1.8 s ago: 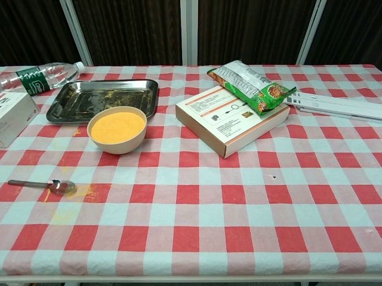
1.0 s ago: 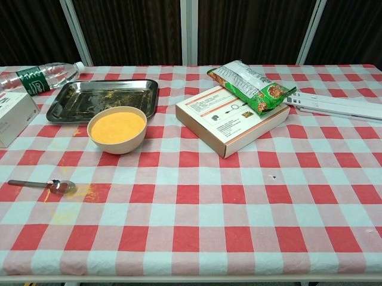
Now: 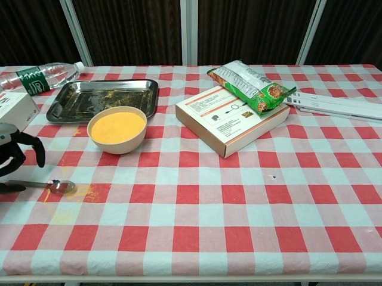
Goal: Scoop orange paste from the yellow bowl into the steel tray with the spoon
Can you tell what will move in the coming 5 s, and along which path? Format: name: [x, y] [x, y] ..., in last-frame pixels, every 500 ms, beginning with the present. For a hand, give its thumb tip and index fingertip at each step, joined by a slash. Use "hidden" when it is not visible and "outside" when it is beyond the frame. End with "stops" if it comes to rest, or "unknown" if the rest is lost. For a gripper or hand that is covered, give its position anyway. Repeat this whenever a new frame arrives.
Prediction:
metal spoon: [45, 185] [45, 185] [43, 182] [38, 157] [79, 111] [101, 122] [101, 125] [101, 125] [101, 126] [97, 126] [93, 115]
robot hand: [24, 188]/[41, 165] [26, 191]/[34, 177] [25, 185]/[32, 175] [20, 157]/[26, 150] [59, 108]/[64, 101] [83, 118]/[89, 111] [81, 119]/[91, 110] [82, 123]/[89, 116] [83, 123]/[88, 117] [81, 124]/[85, 118] [74, 108]/[79, 103]

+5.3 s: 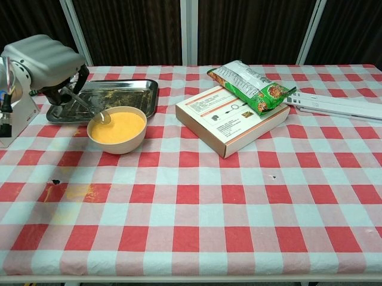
metal spoon: [90, 108] [100, 109] [105, 119] [109, 121] [104, 113] [98, 109] [105, 118] [110, 124] [104, 117] [95, 103] [97, 88]
robot hand: [70, 98]/[75, 92] [81, 95]/[87, 90] [89, 111]/[95, 105] [93, 115]/[98, 109] [86, 103]/[90, 97] [79, 97]/[84, 91] [90, 110]/[95, 104] [94, 117]/[99, 112] [85, 110]/[89, 105] [75, 95]/[80, 90] [77, 74]/[83, 68]

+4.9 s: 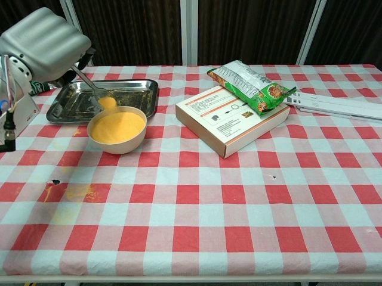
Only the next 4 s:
metal spoon: [95, 89] [101, 88] [102, 89] [102, 90] [107, 85] [101, 83] [104, 93] [106, 99] [106, 99]
robot hand: [75, 74]/[80, 68] [84, 73]/[90, 67] [87, 74]/[93, 68] [86, 76]/[92, 70] [89, 74]/[94, 68] [85, 81]/[89, 75] [85, 92]/[89, 85] [67, 81]/[72, 66] outside

